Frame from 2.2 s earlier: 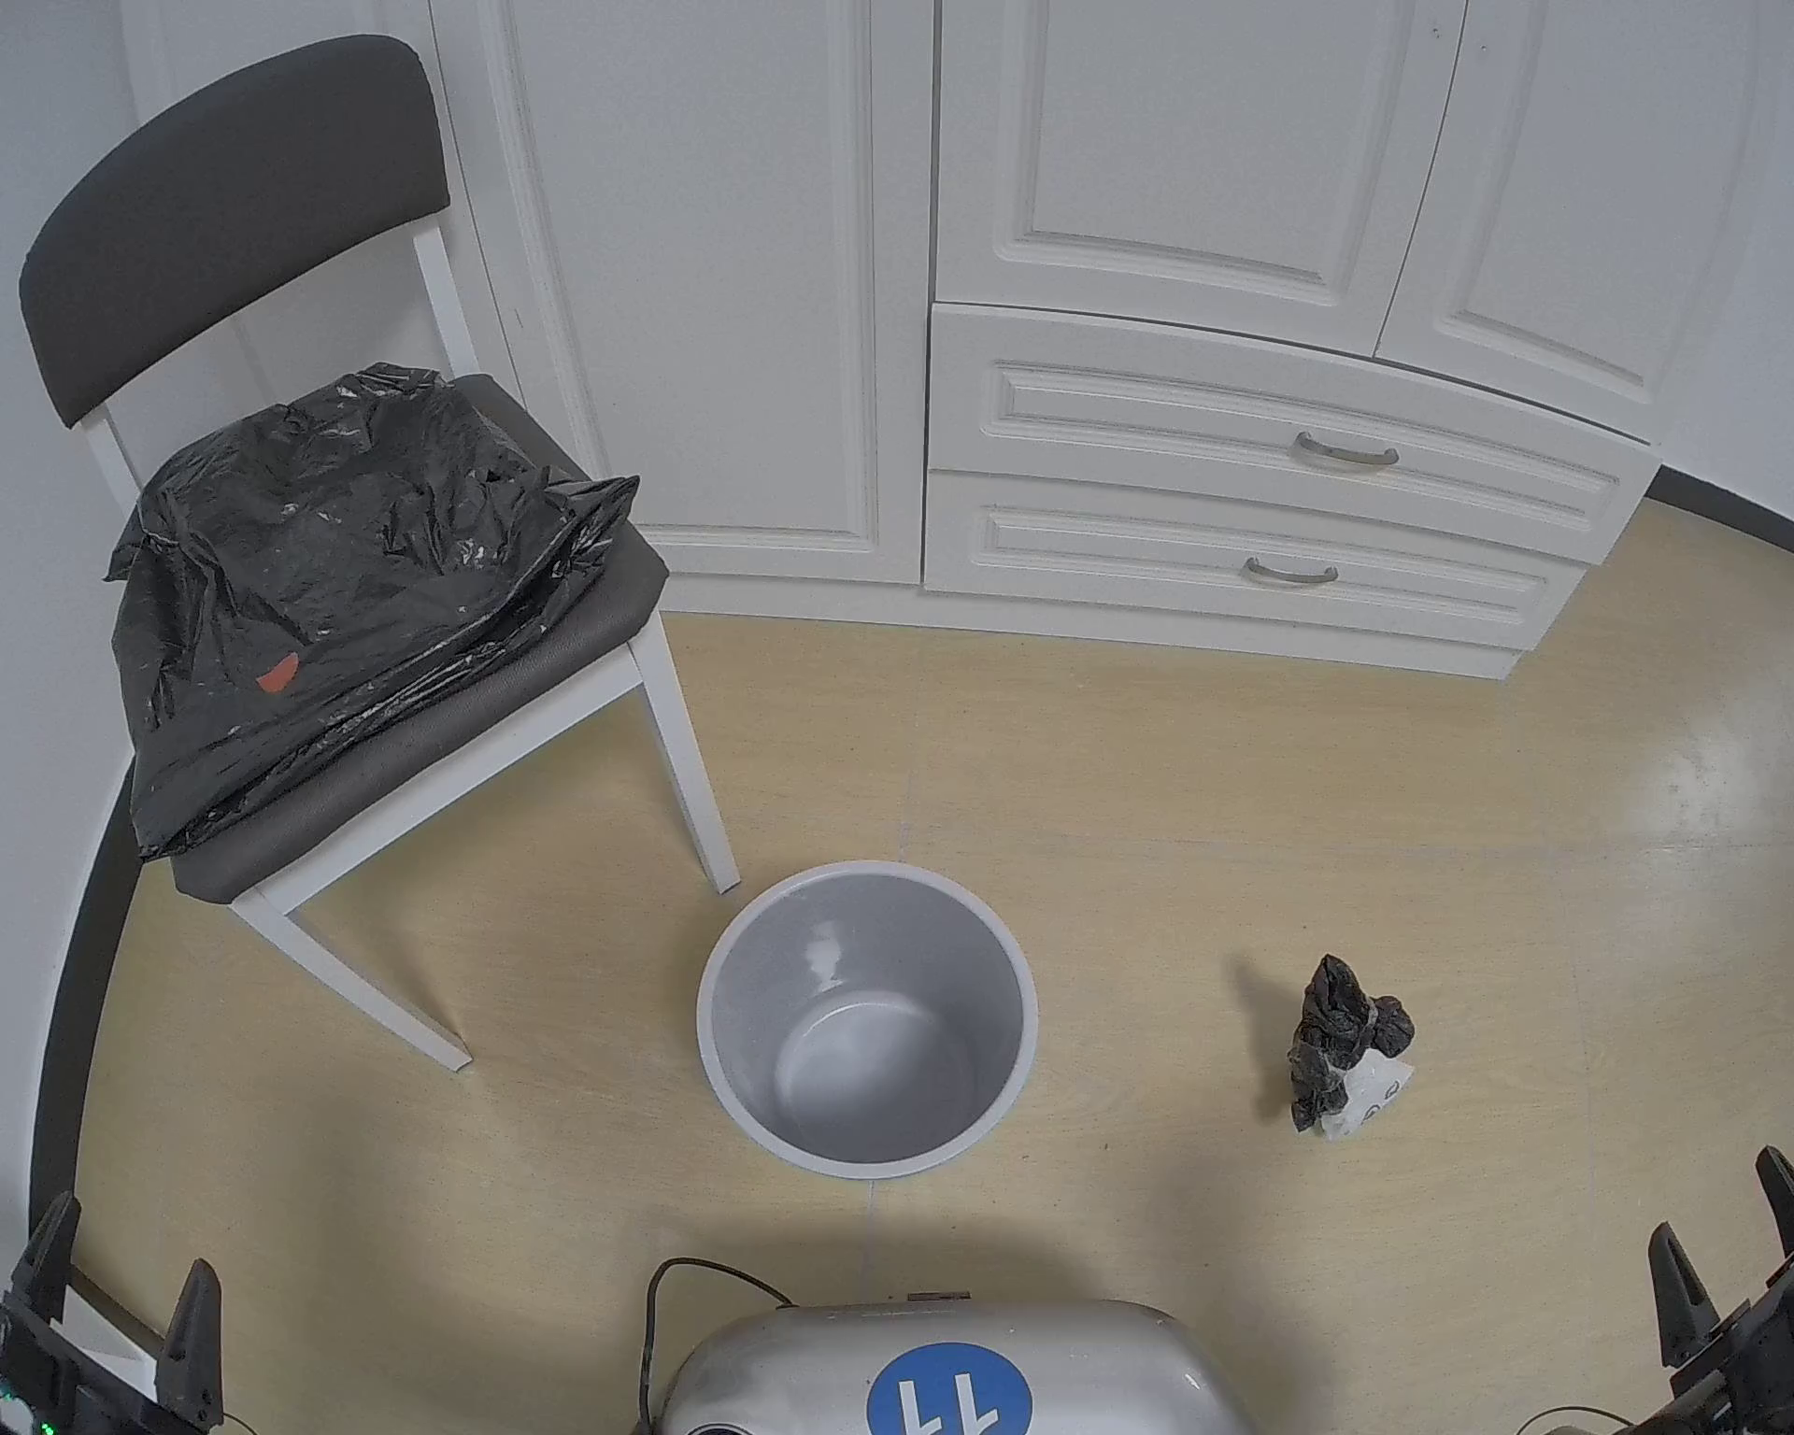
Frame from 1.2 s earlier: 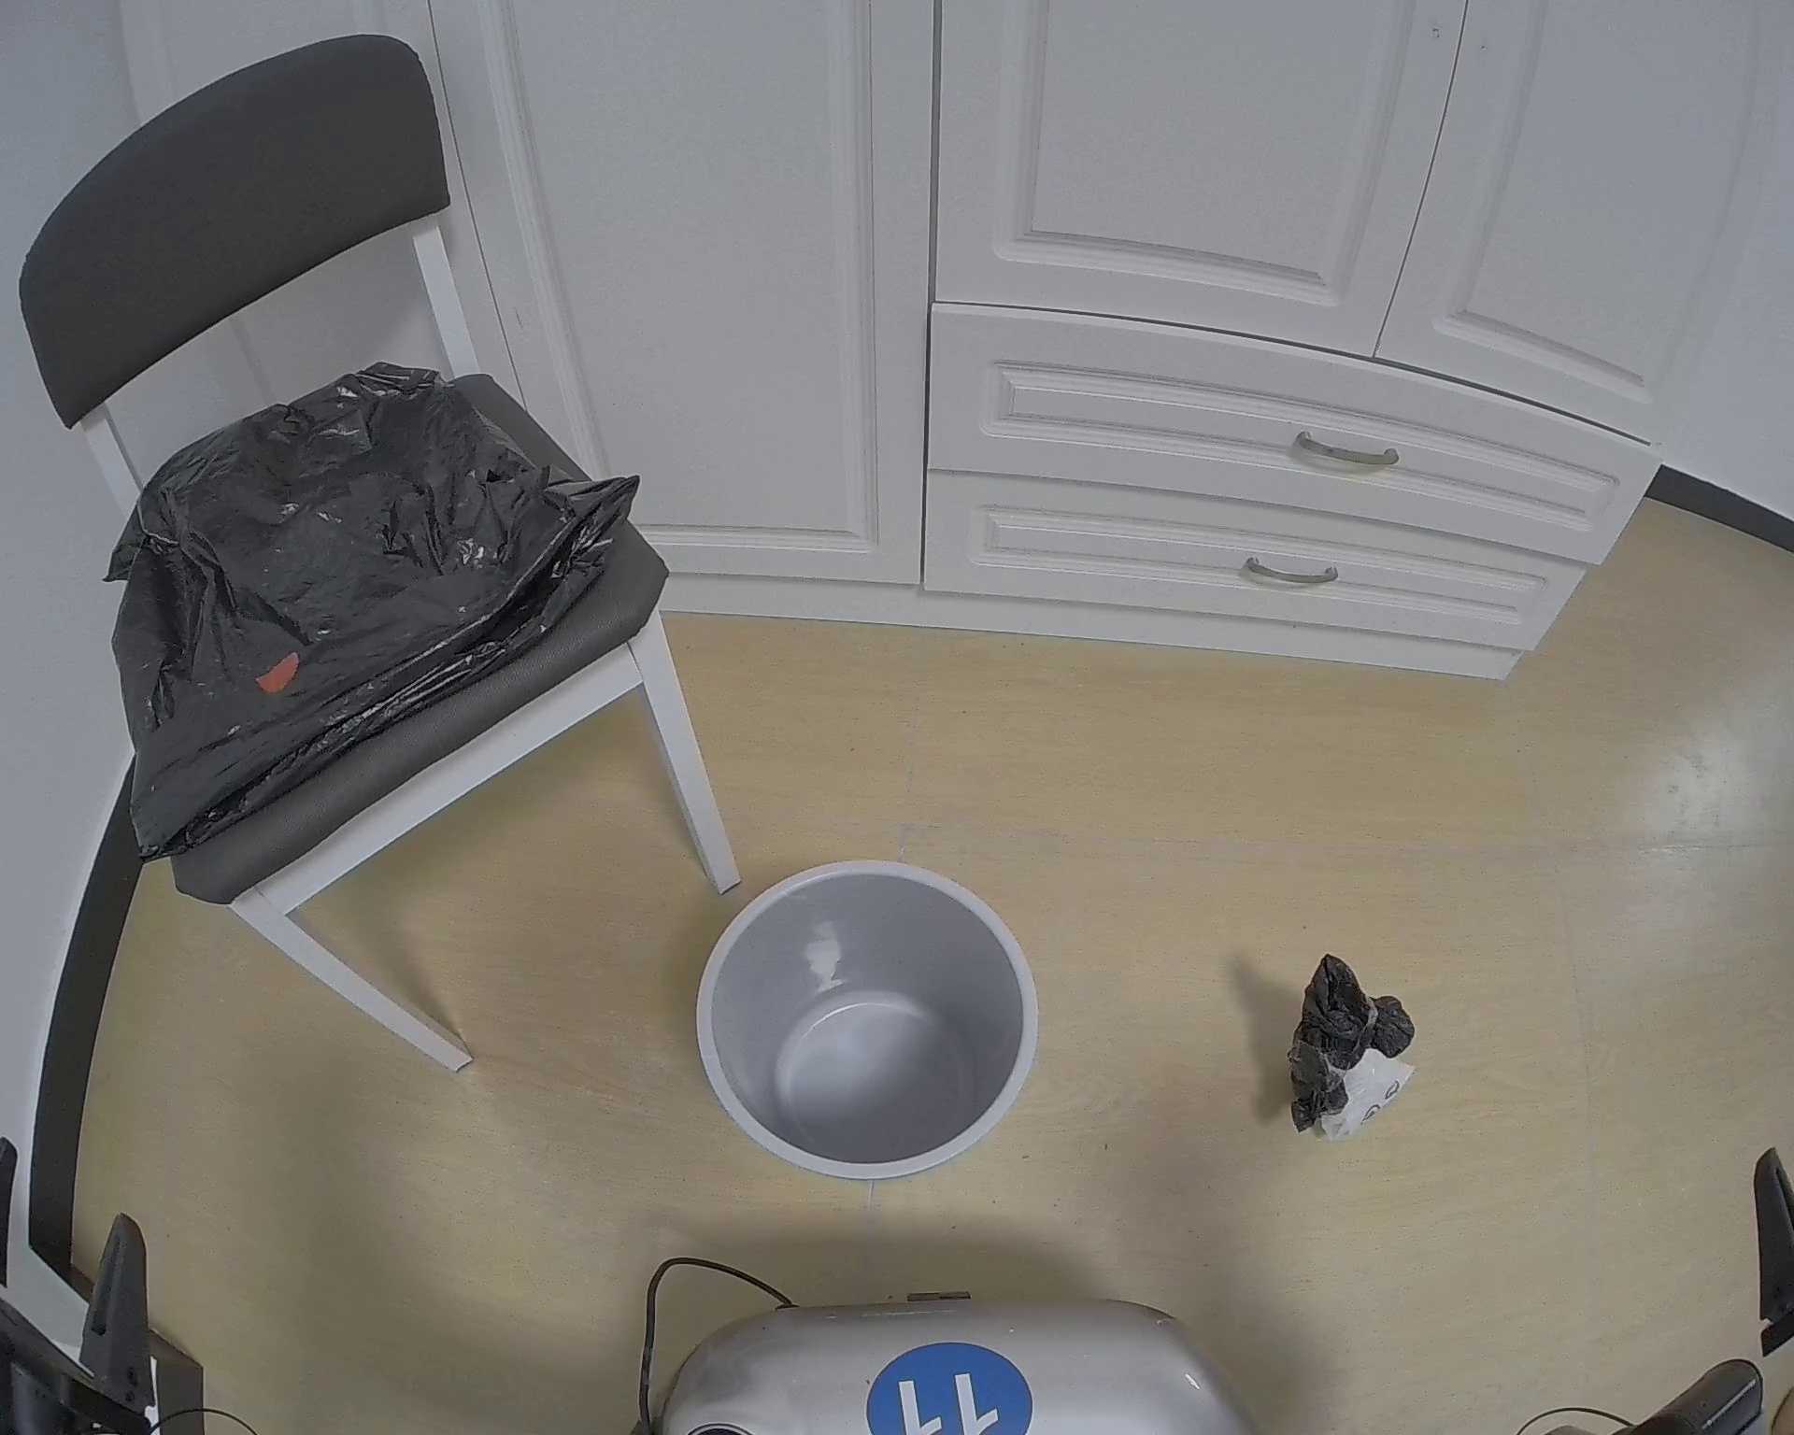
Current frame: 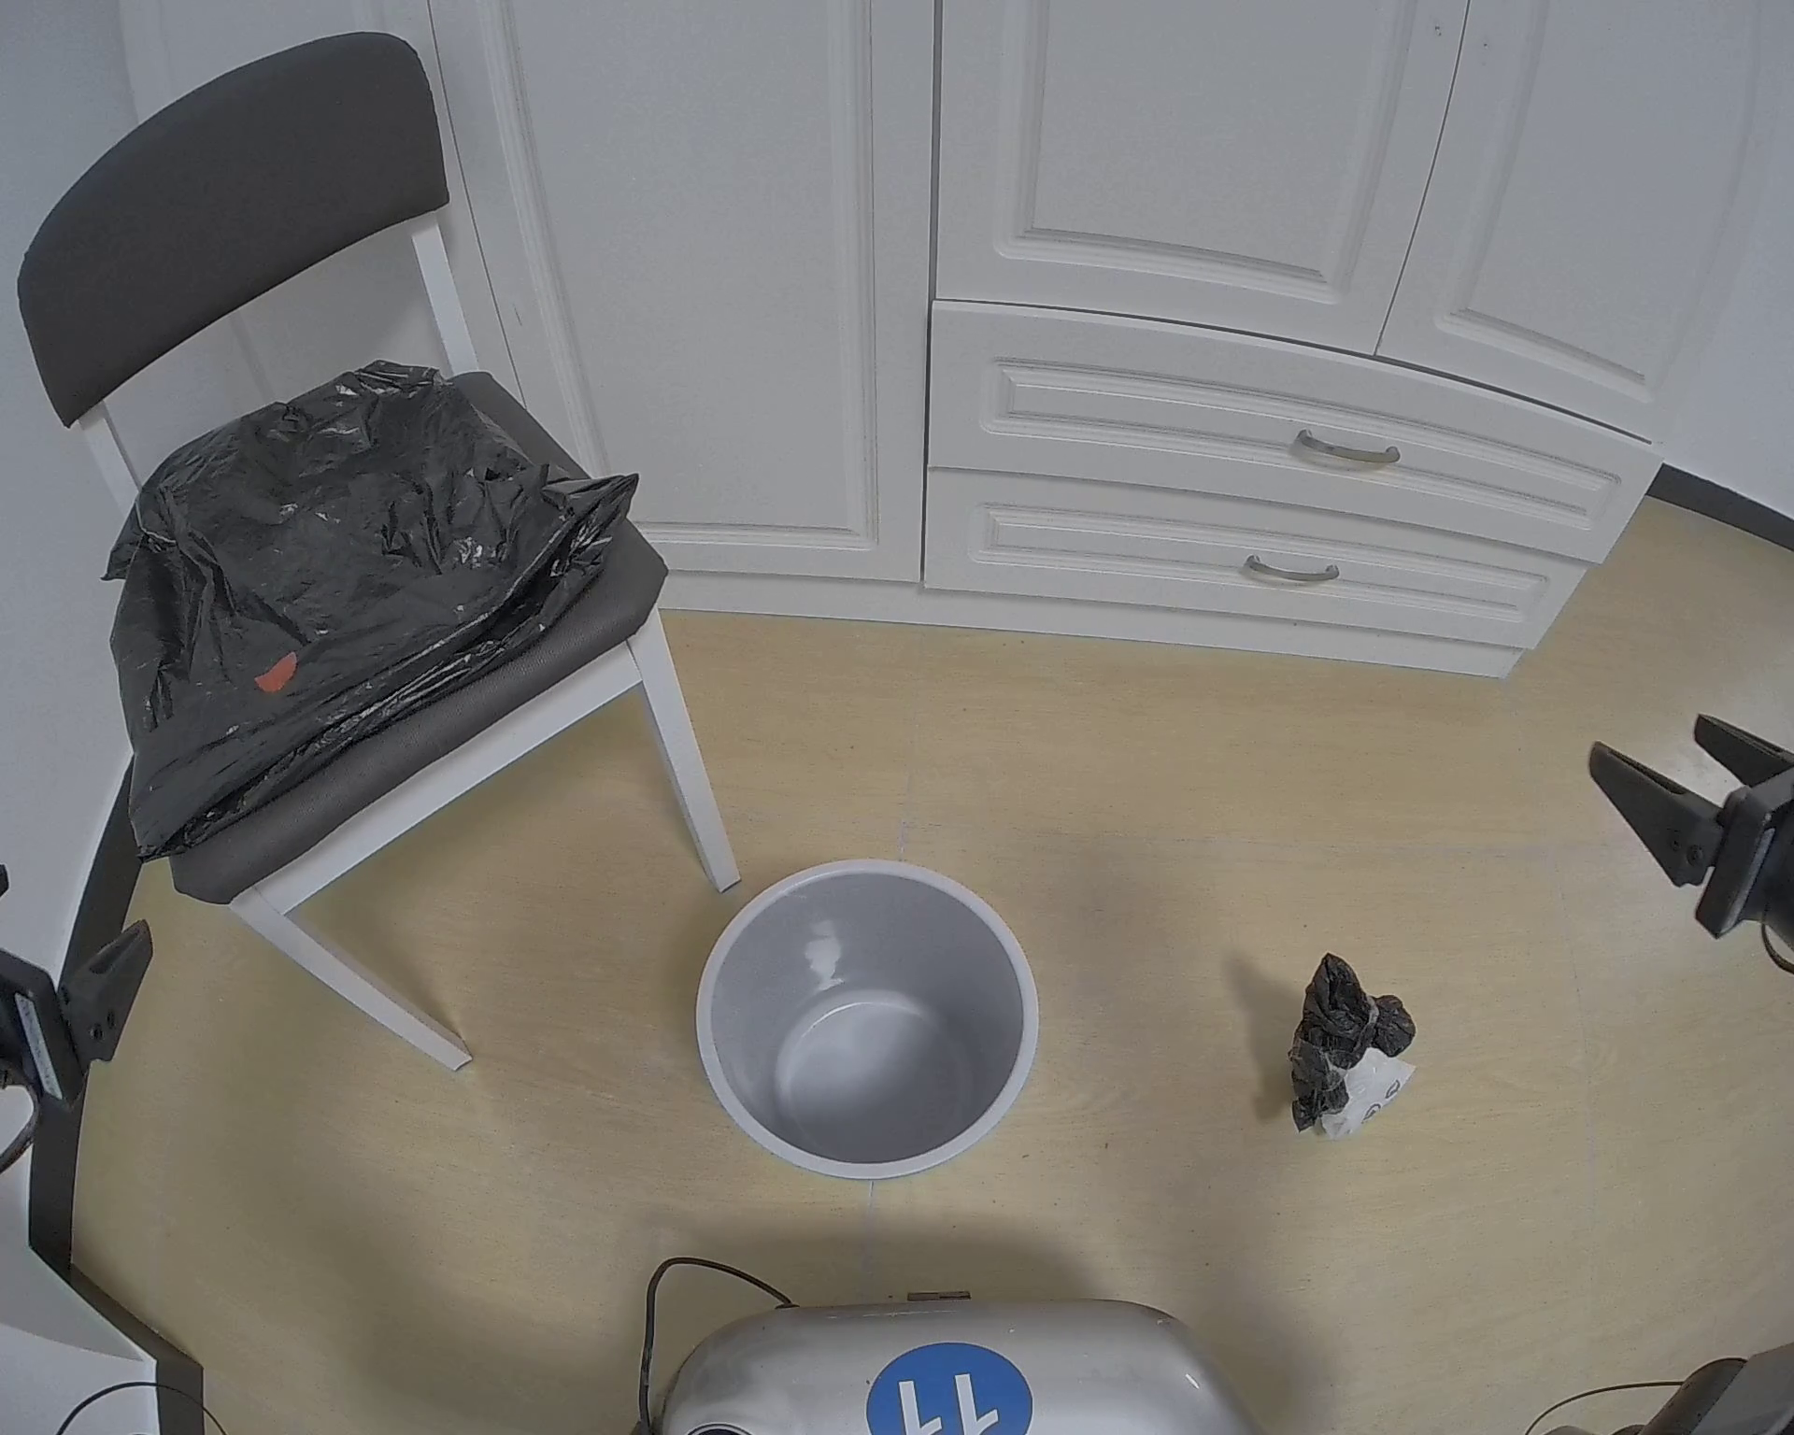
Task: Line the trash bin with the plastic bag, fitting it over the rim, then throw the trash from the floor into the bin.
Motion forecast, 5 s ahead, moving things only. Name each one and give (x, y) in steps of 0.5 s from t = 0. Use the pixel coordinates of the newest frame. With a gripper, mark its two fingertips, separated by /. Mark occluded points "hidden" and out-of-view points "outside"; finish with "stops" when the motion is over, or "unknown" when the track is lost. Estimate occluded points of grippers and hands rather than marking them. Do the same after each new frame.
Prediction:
black plastic bag: (348, 591) (348, 591) (348, 591) (348, 591) (348, 589) (352, 576) (364, 556) (367, 554) (363, 561) (359, 569) (412, 597)
robot's left gripper: (3, 877)/(138, 928) (32, 834)/(160, 881) (19, 873)/(137, 908) (31, 846)/(144, 873) (37, 833)/(150, 857) (46, 808)/(156, 802) (61, 759)/(168, 733) (100, 763)/(208, 748) (122, 723)/(179, 716) (140, 724)/(146, 723) (291, 685)/(298, 686)
robot's right gripper: (1598, 753)/(1697, 726) (1432, 699)/(1551, 699) (1391, 702)/(1515, 701) (1402, 692)/(1525, 693) (1411, 675)/(1533, 680) (1436, 648)/(1554, 660) (1457, 627)/(1572, 643) (1461, 624)/(1575, 641) (1460, 624)/(1572, 643) (1452, 640)/(1565, 655) (1388, 684)/(1511, 687)

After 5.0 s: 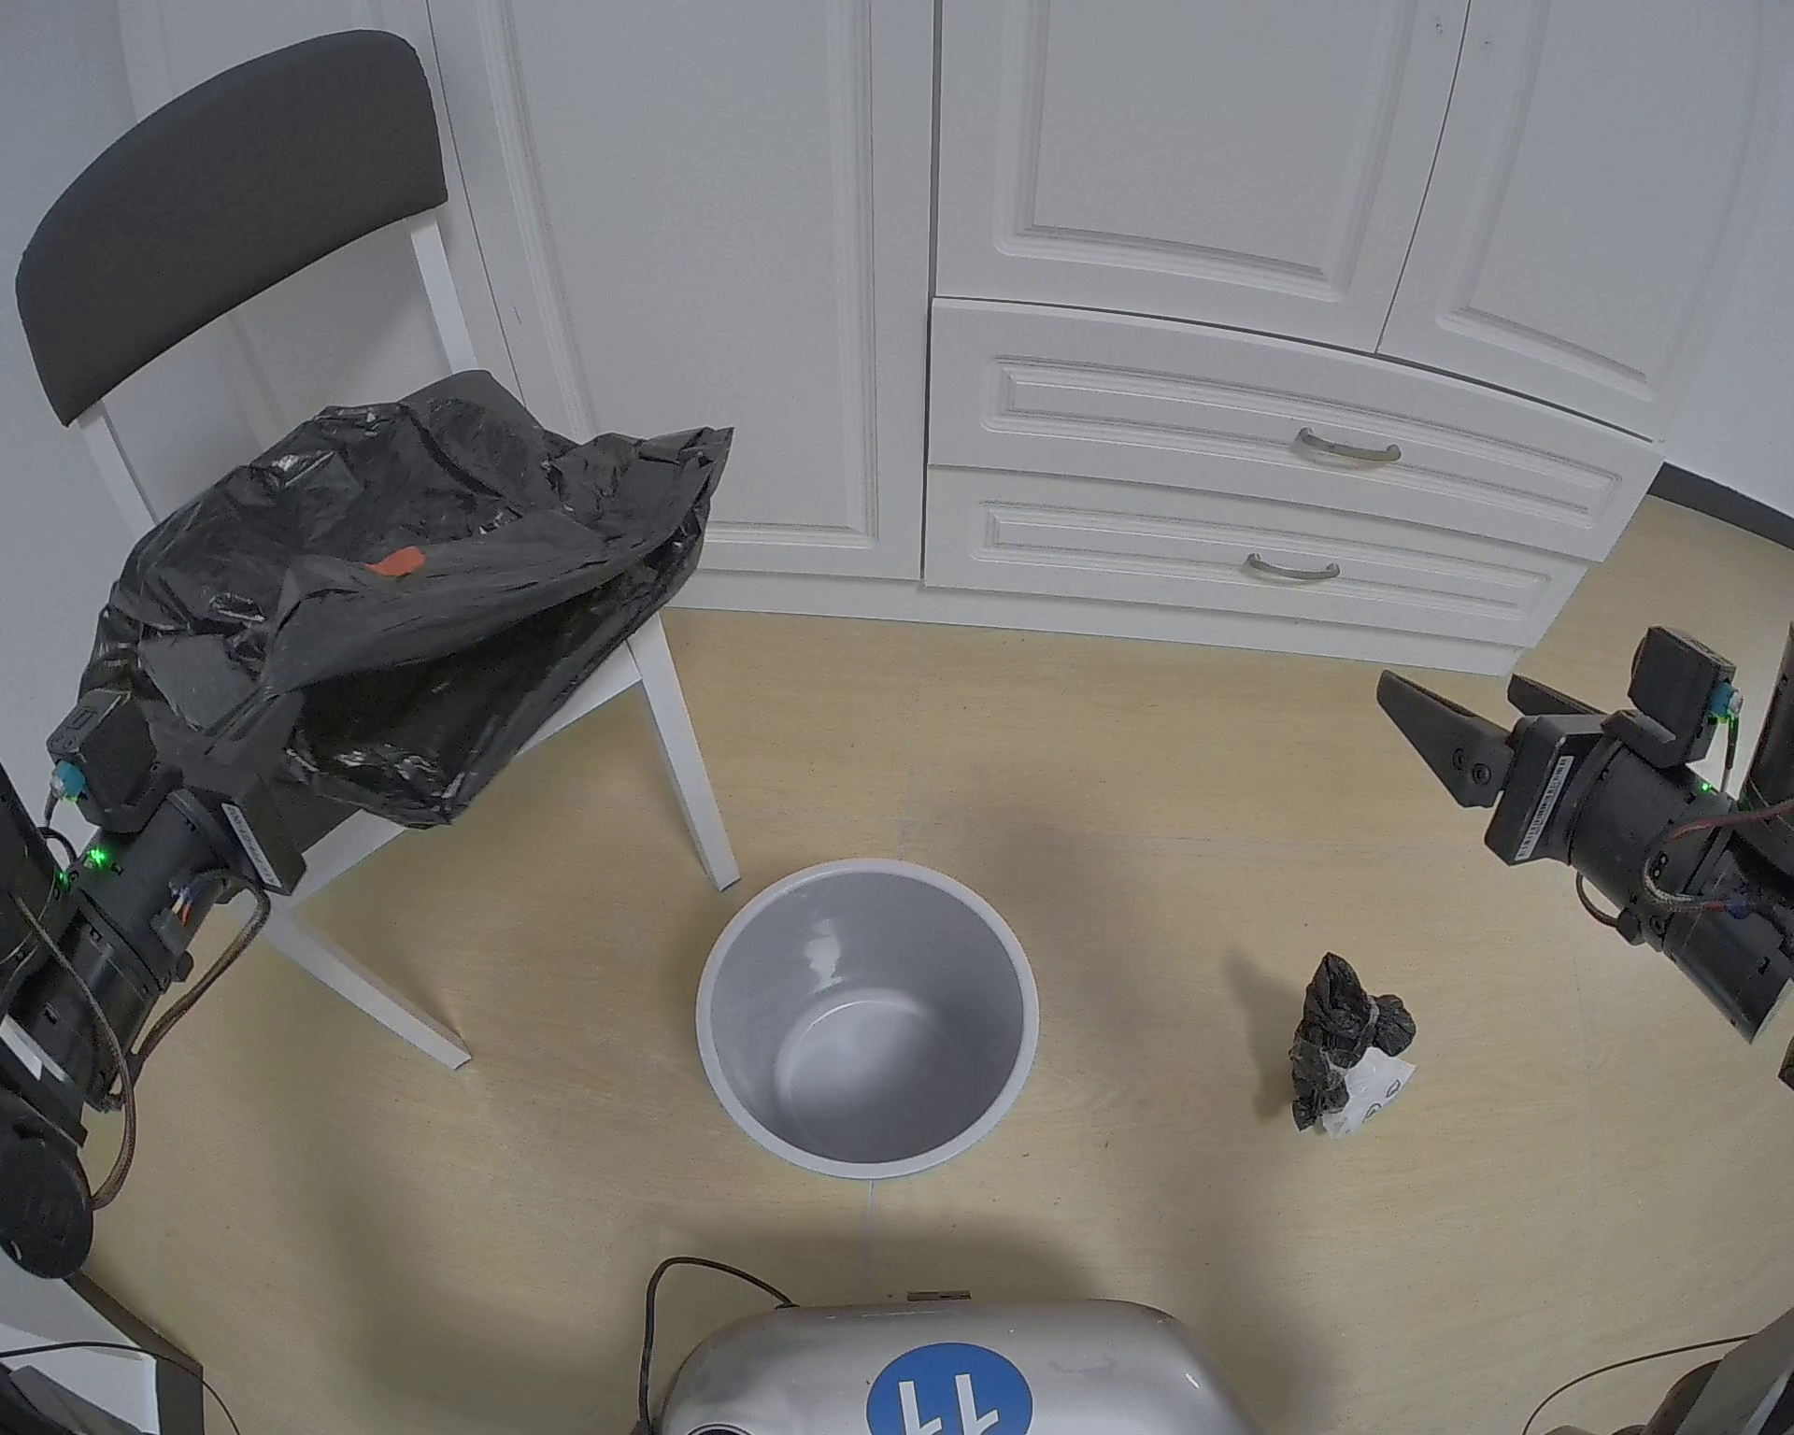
black plastic bag: (412, 597) (471, 698) (457, 687) (489, 690) (521, 693) (549, 698) (559, 713) (569, 729) (574, 726) (579, 733) (654, 734)
robot's left gripper: (291, 685)/(298, 686) (337, 711)/(345, 713) (283, 703)/(293, 704) (321, 676)/(332, 676) (399, 653)/(413, 652) (415, 658)/(429, 658) (434, 647)/(448, 647) (449, 641)/(463, 640) (460, 635)/(474, 634) (463, 636)/(478, 636) (473, 653)/(488, 653)
robot's right gripper: (1388, 684)/(1511, 687) (1294, 771)/(1433, 750) (1218, 848)/(1366, 809) (1000, 946)/(1165, 891) (897, 997)/(1061, 952) (952, 862)/(1103, 857) (934, 835)/(1068, 859) (903, 778)/(1022, 820) (881, 777)/(993, 823) (930, 800)/(936, 803) (1033, 771)/(1040, 772)

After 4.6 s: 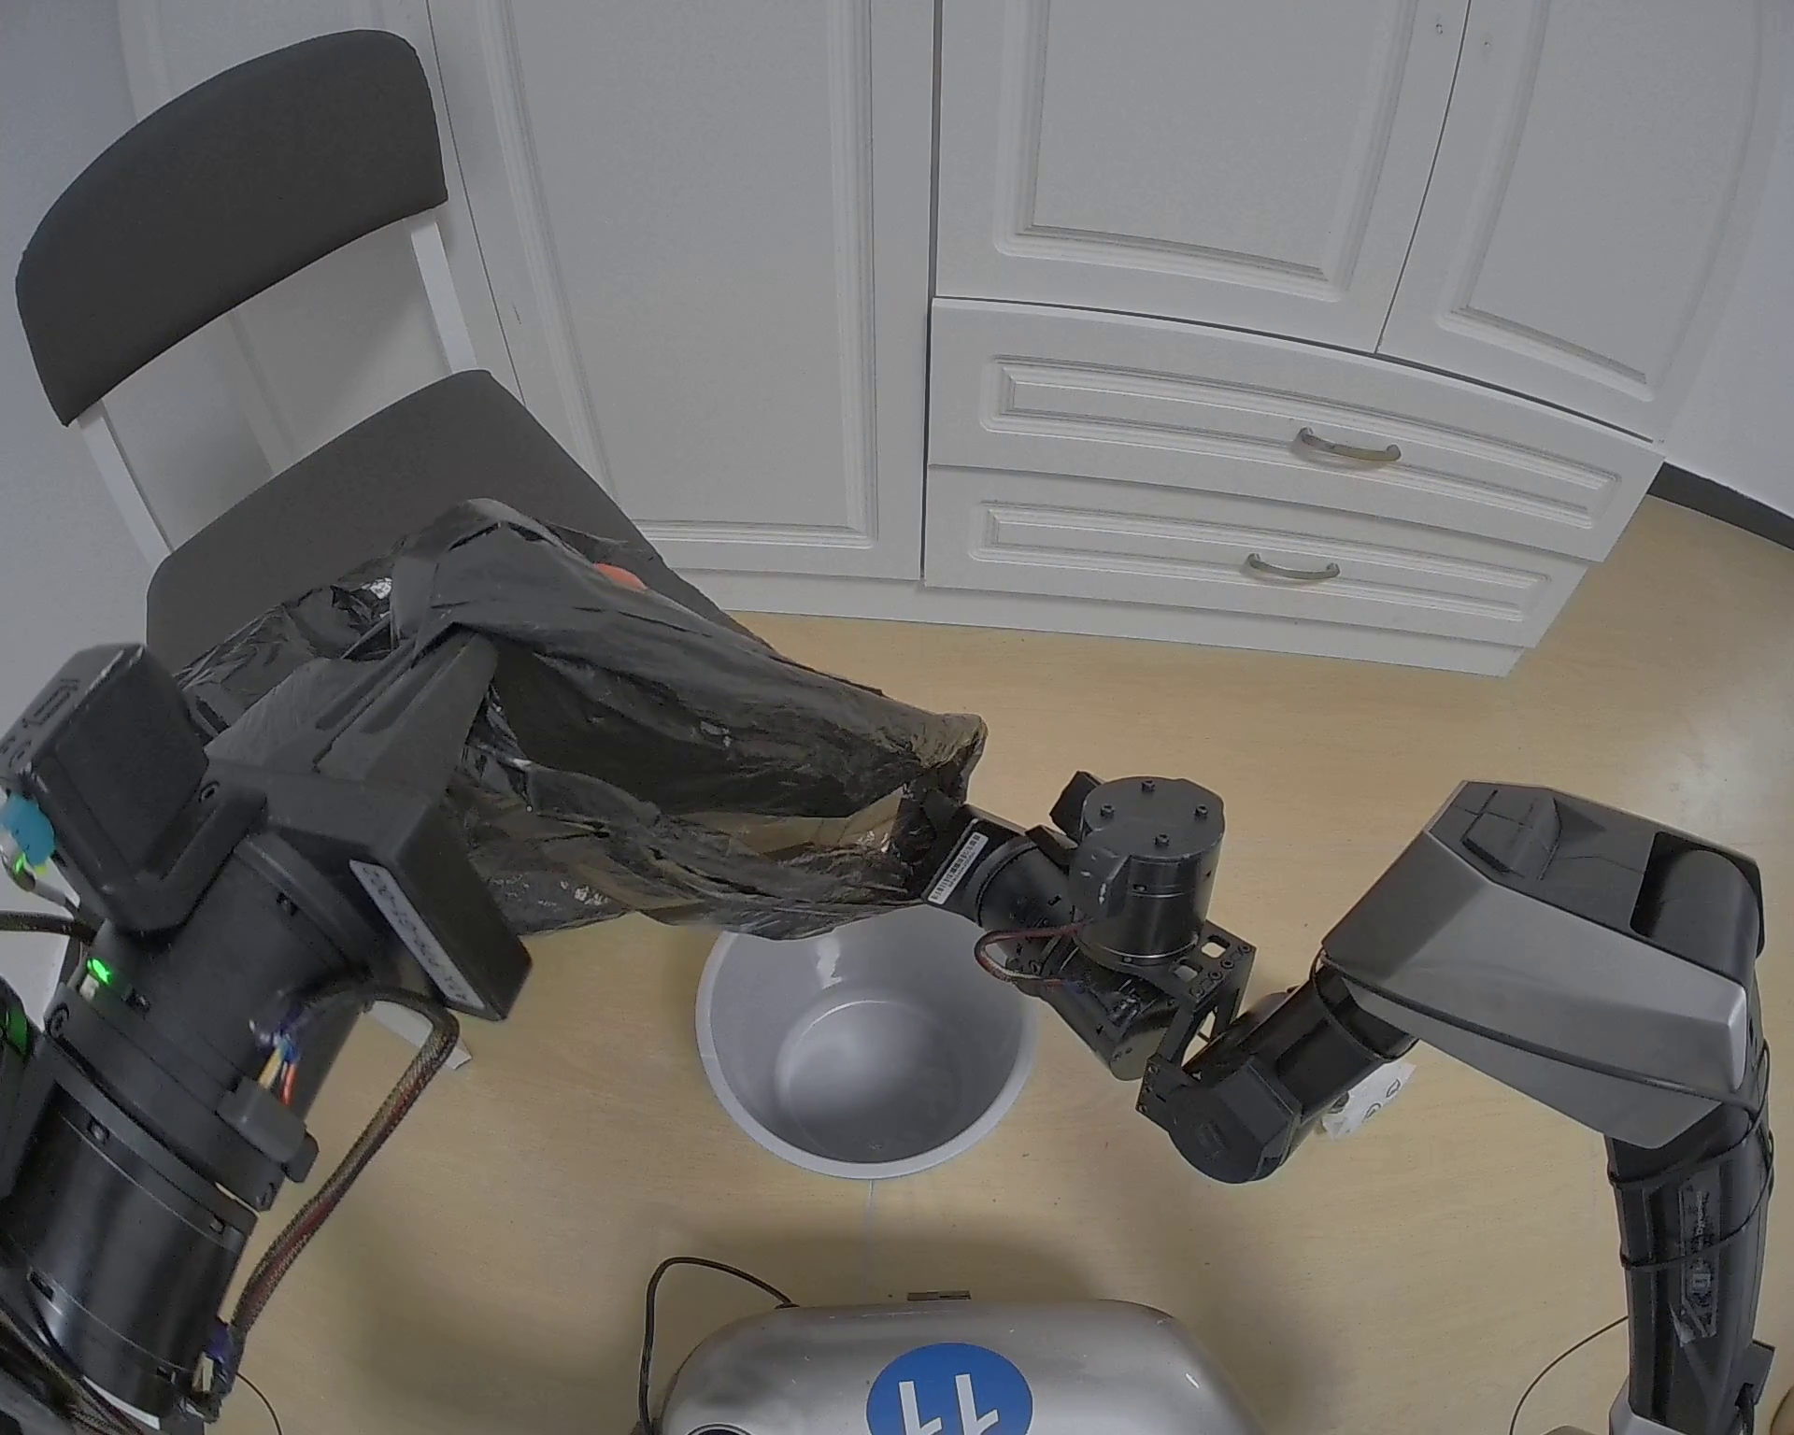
black plastic bag: (580, 734) (673, 734) (797, 824) (912, 934) (946, 999) (932, 1023) (927, 1047) (926, 1078) (910, 1094) (887, 1075) (852, 1058)
robot's left gripper: (464, 637)/(479, 637) (479, 662)/(494, 662) (596, 863)/(610, 867) (685, 955)/(699, 960) (723, 911)/(738, 914) (806, 854)/(822, 856) (866, 848)/(882, 849) (861, 898)/(876, 901) (784, 949)/(798, 953) (801, 858)/(813, 864) (720, 820)/(734, 828)
robot's right gripper: (935, 799)/(941, 802) (1077, 762)/(1084, 762) (1221, 810)/(1228, 808) (1288, 825)/(1295, 822) (1200, 876)/(1207, 871) (1103, 1008)/(1110, 999) (1065, 1094)/(1072, 1084) (1017, 1154)/(1024, 1144) (945, 1162)/(952, 1152) (871, 1238)/(878, 1227) (821, 1308)/(828, 1298)

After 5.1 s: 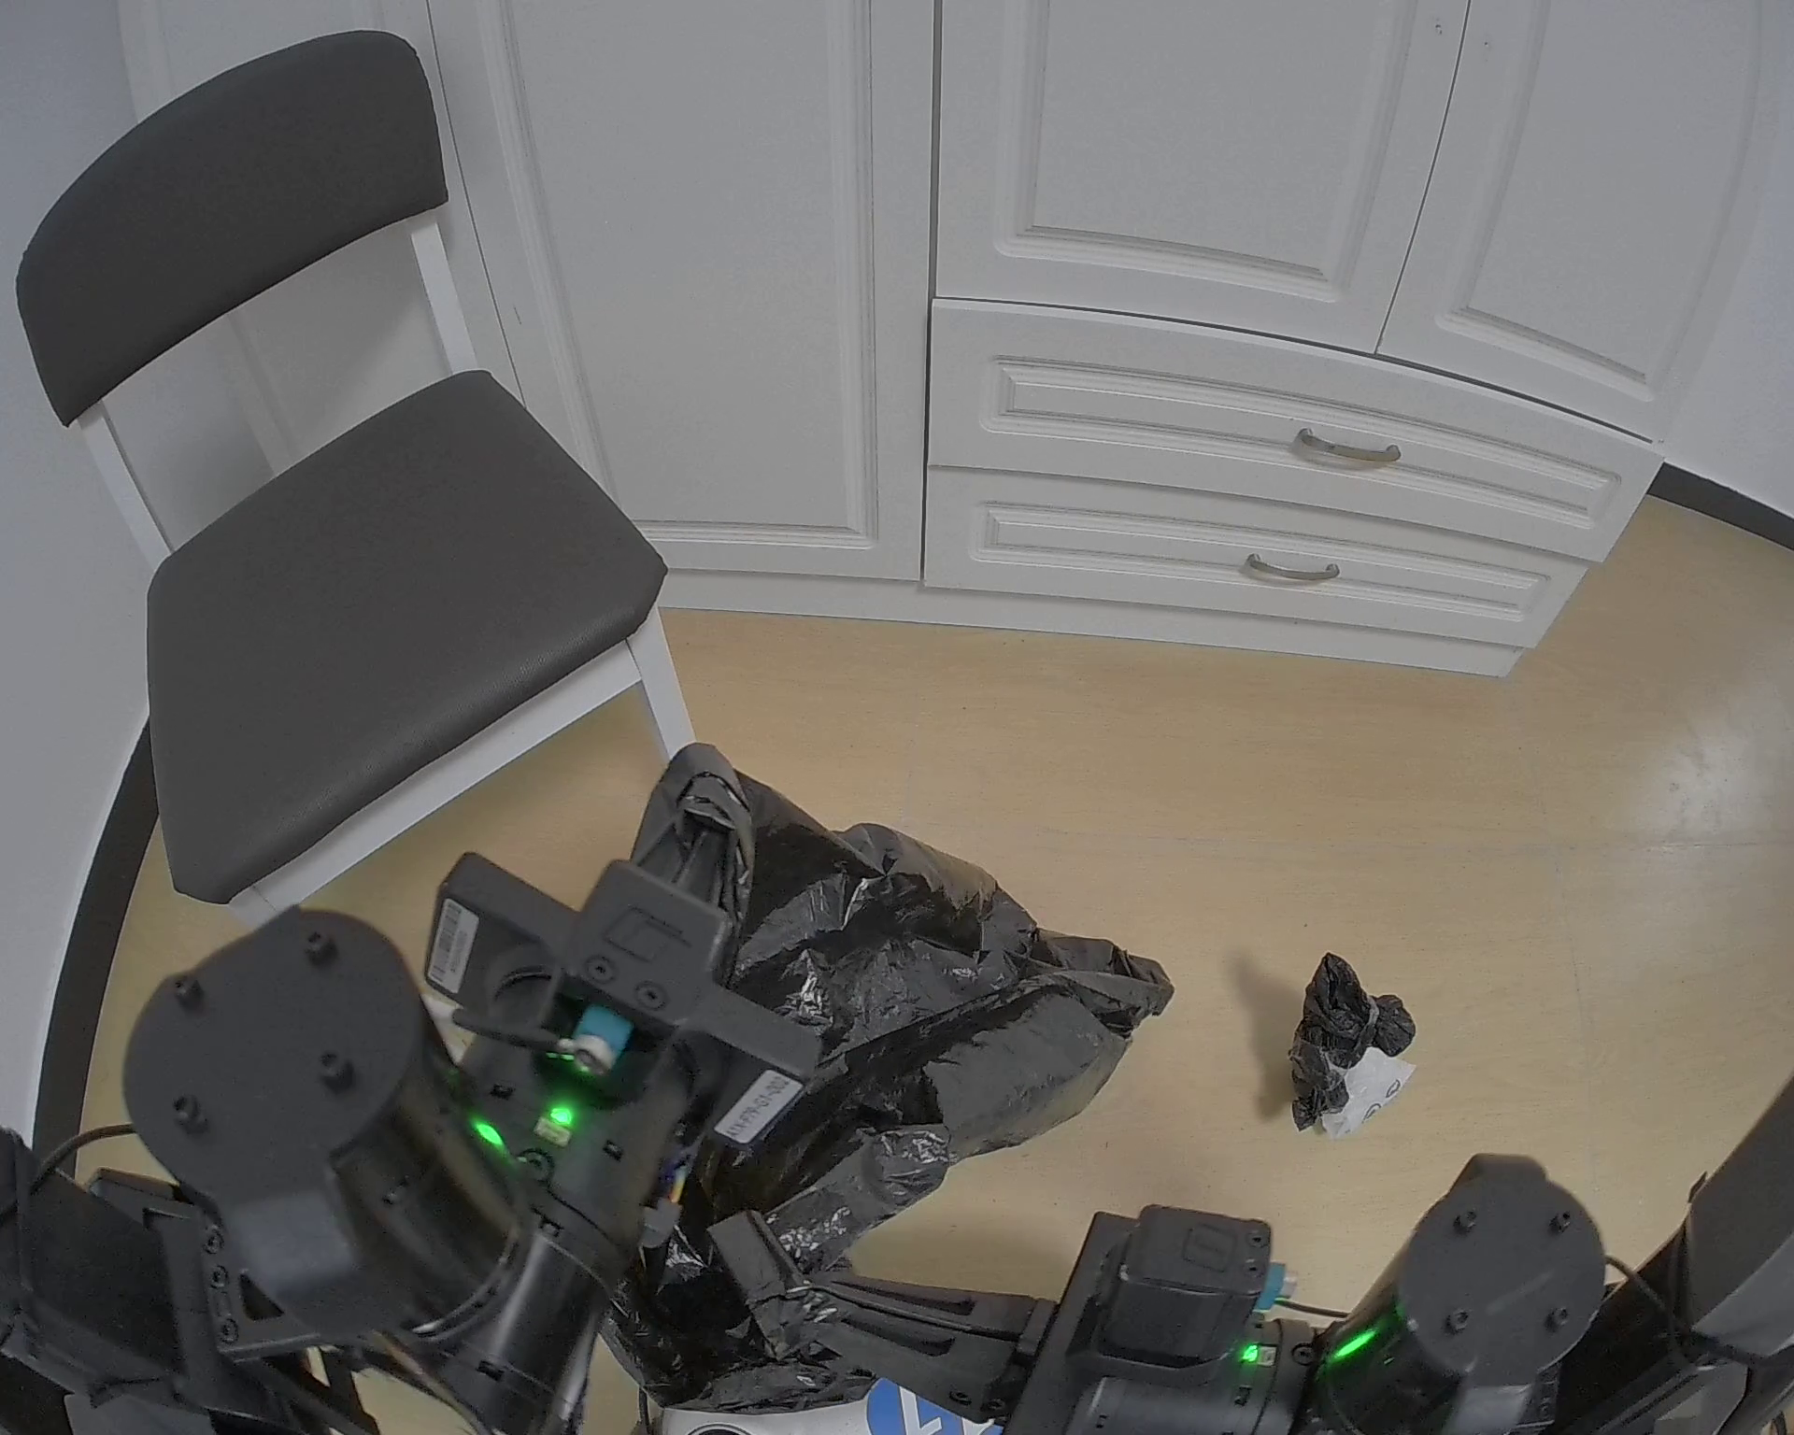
black plastic bag: (835, 1057) (730, 1085) (673, 1103) (742, 1089) (839, 1064) (876, 1058) (874, 1062) (865, 1059) (855, 1051) (846, 1054) (833, 1056)
robot's left gripper: (692, 827)/(705, 834) (516, 858)/(529, 866) (498, 909)/(510, 917) (664, 871)/(676, 879) (919, 885)/(931, 892) (1015, 899)/(1027, 905) (950, 894)/(960, 899) (930, 869)/(939, 873) (908, 864)/(918, 868) (892, 864)/(903, 868) (896, 873)/(907, 877)
robot's right gripper: (799, 1306)/(806, 1296) (691, 1323)/(699, 1315) (704, 1281)/(711, 1276) (907, 1180)/(915, 1176) (1094, 1130)/(1100, 1128) (1174, 1099)/(1179, 1097) (1141, 1100)/(1147, 1097) (1086, 1104)/(1092, 1100) (1080, 1101)/(1086, 1096) (1053, 1124)/(1060, 1120) (1013, 1158)/(1020, 1153)

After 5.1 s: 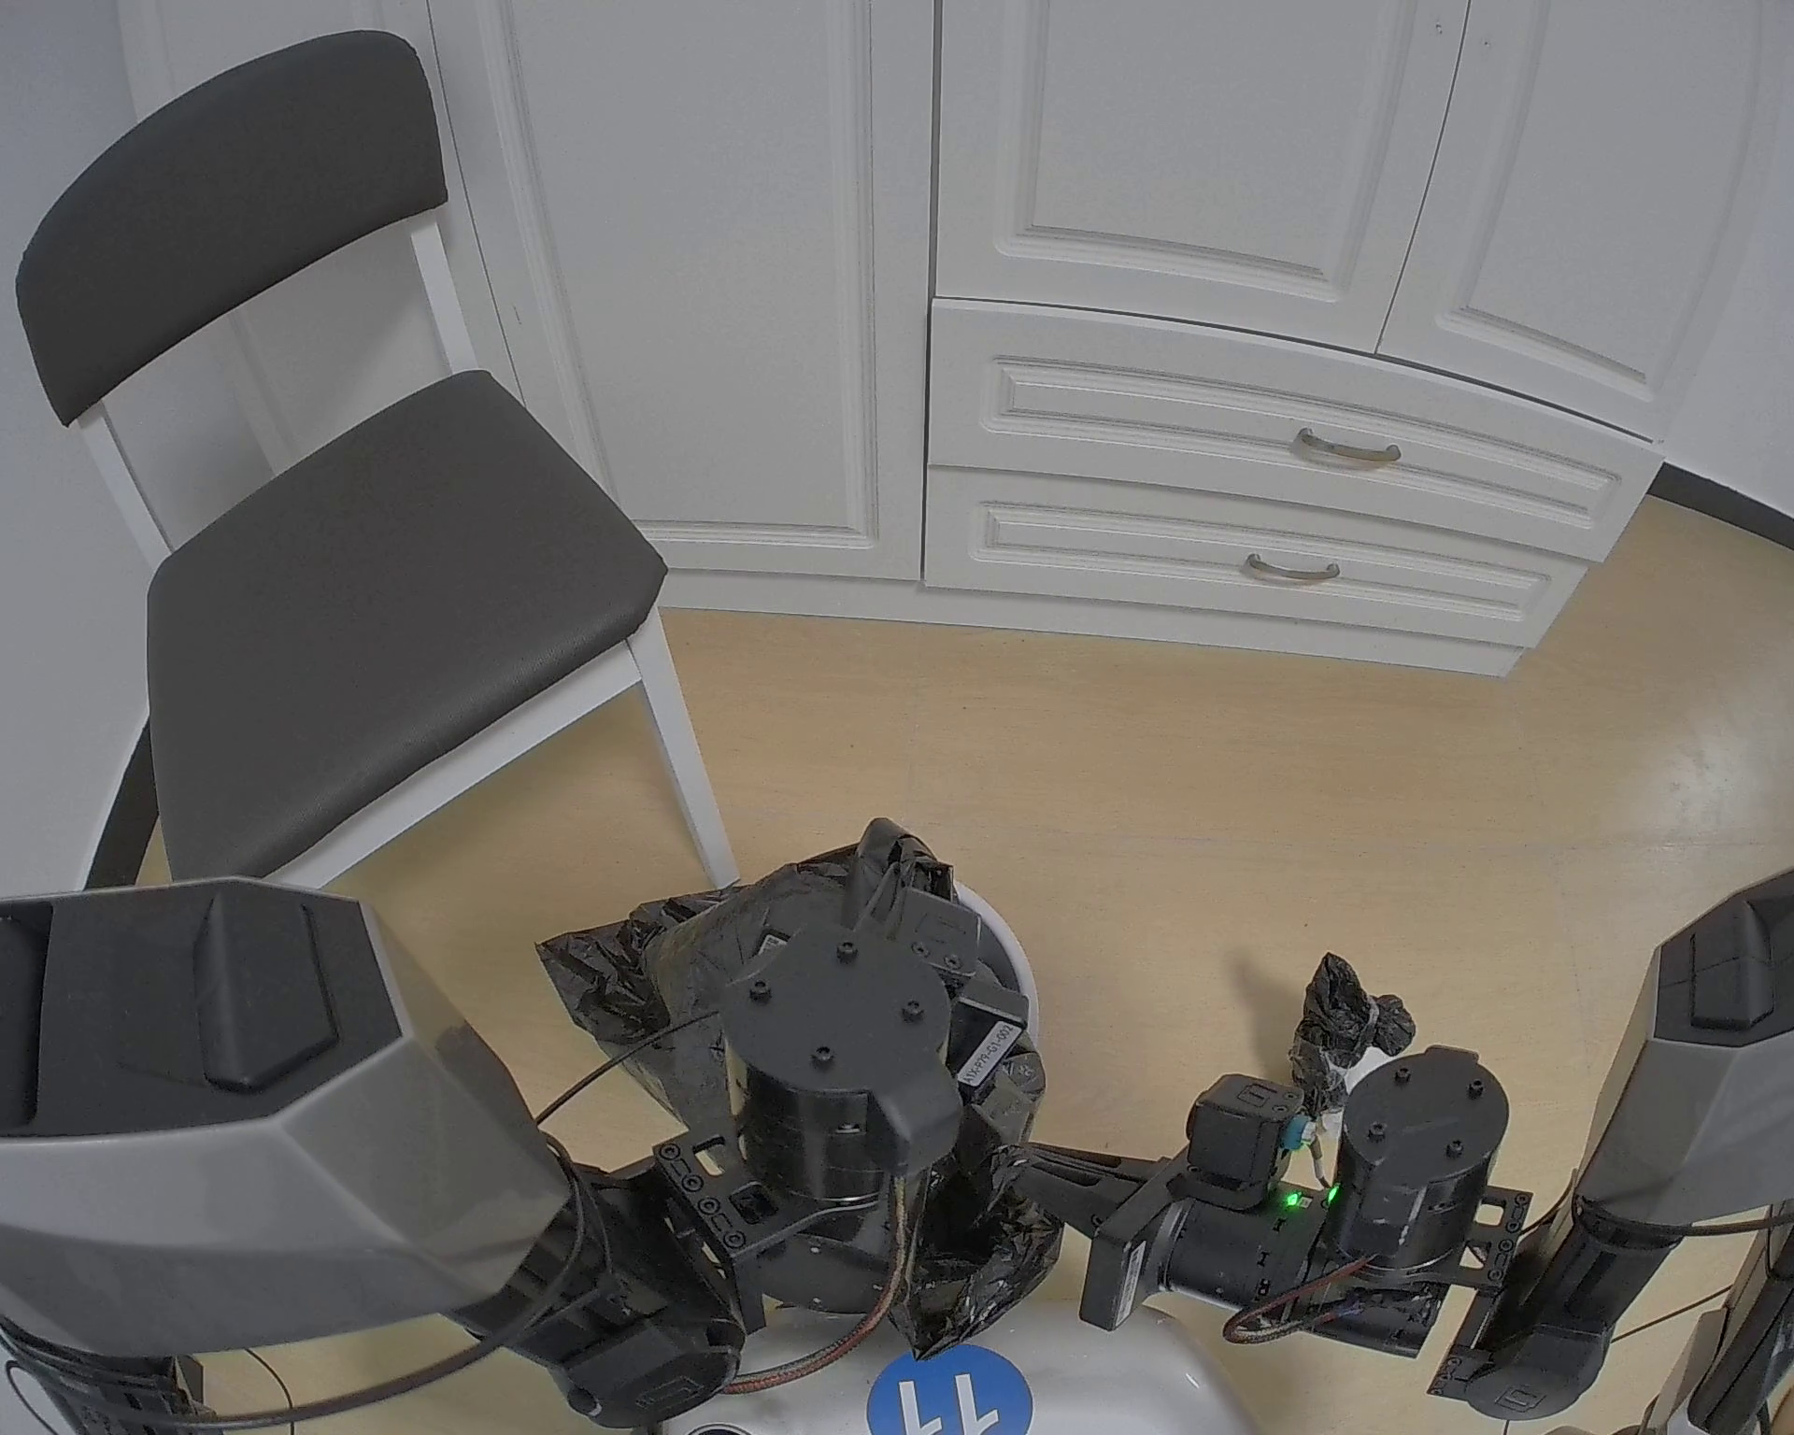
robot's left gripper: (899, 875)/(909, 879) (911, 886)/(921, 891) (932, 897)/(942, 901) (948, 904)/(959, 908) (949, 904)/(959, 908) (951, 902)/(961, 906) (892, 904)/(931, 920) (747, 889)/(939, 969) (615, 876)/(817, 959) (571, 860)/(785, 944) (553, 852)/(779, 939)
robot's right gripper: (1008, 1161)/(1014, 1156) (925, 1206)/(1051, 1126) (898, 1213)/(1029, 1136) (862, 1194)/(1003, 1133) (856, 1195)/(997, 1135) (925, 1164)/(933, 1161) stops

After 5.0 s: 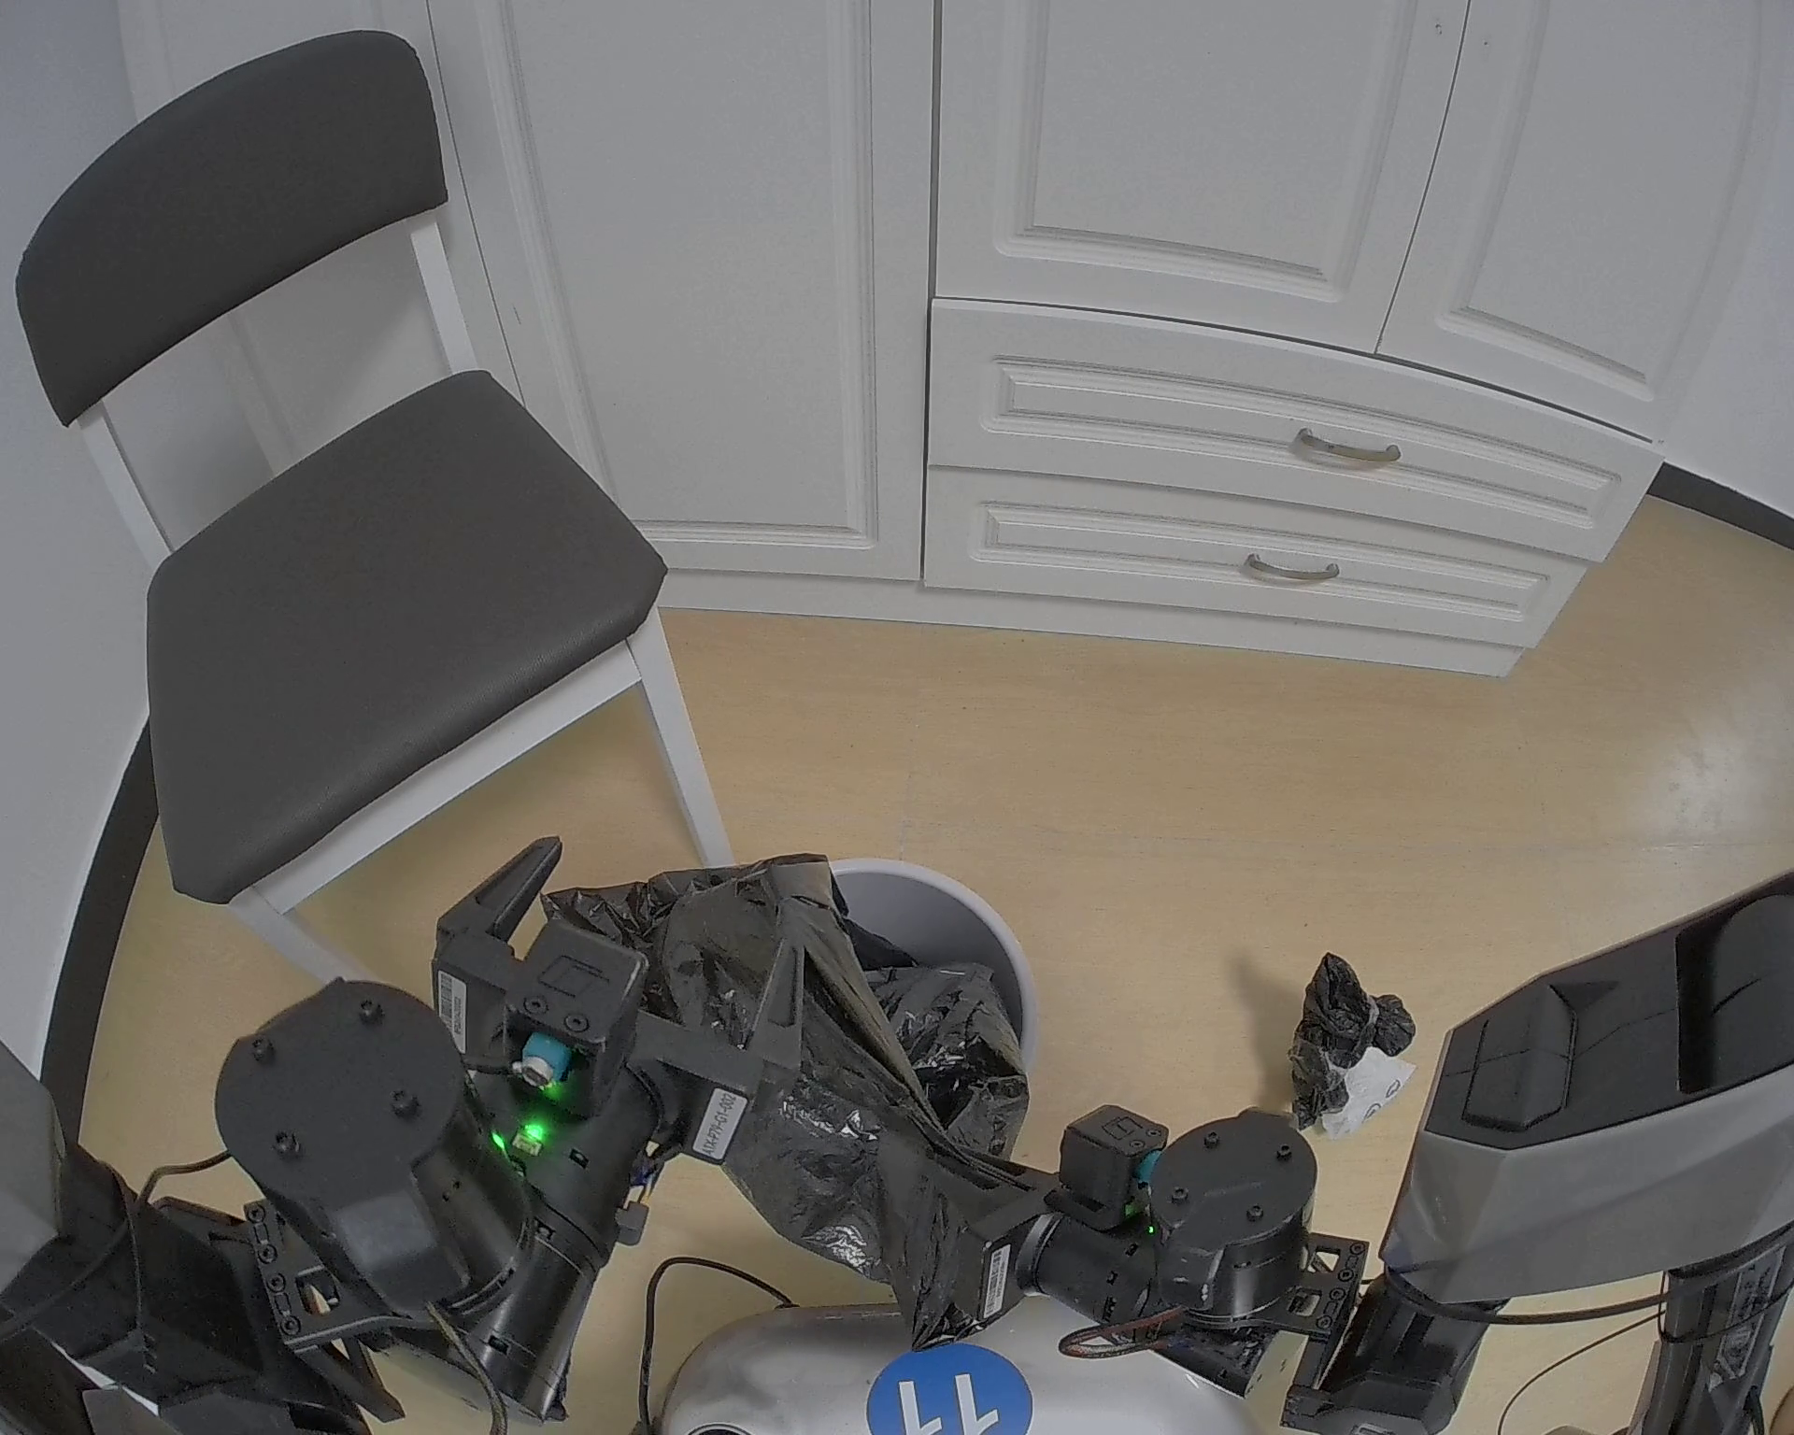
black plastic bag: (821, 1062) (824, 1054) (835, 1037) (848, 1007) (858, 1003) (874, 1017) (886, 996) (898, 996) (896, 1016) (909, 1019) (956, 1029)
robot's left gripper: (553, 852)/(779, 939) (541, 805)/(773, 881) (473, 833)/(682, 895) (502, 1023)/(639, 1063) (535, 1007)/(543, 1009) (505, 921)/(513, 921) (520, 942)/(527, 943) (579, 911)/(586, 911) (546, 886)/(554, 886) (717, 963)/(725, 963) (805, 935)/(813, 935)
robot's right gripper: (932, 1158)/(940, 1155) (934, 1163)/(941, 1160) (943, 1150)/(951, 1146) (961, 1116)/(968, 1112) (971, 1112)/(979, 1108) (1015, 1135)/(1023, 1129) (1013, 1091)/(1021, 1086) (1015, 1098)/(1024, 1094) (1005, 1147)/(1013, 1142) (1014, 1113)/(1022, 1108) (1028, 1075)/(1036, 1071)

